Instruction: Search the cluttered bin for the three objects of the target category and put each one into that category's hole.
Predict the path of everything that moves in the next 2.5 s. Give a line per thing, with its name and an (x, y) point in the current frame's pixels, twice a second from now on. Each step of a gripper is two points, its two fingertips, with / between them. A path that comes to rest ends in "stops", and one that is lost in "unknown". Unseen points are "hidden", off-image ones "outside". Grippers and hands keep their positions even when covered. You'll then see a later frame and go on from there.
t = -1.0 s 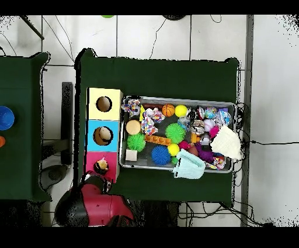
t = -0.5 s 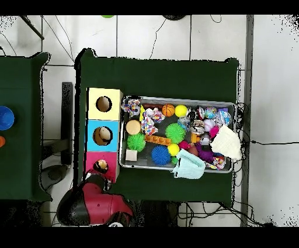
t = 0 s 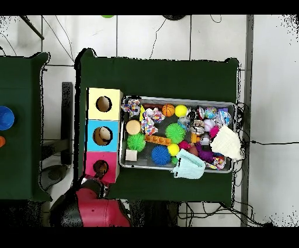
gripper: (105, 173)/(105, 173) (105, 178)/(105, 178) (106, 176)/(106, 176) (114, 175)/(114, 175) (120, 174)/(120, 174) (120, 174)/(120, 174)

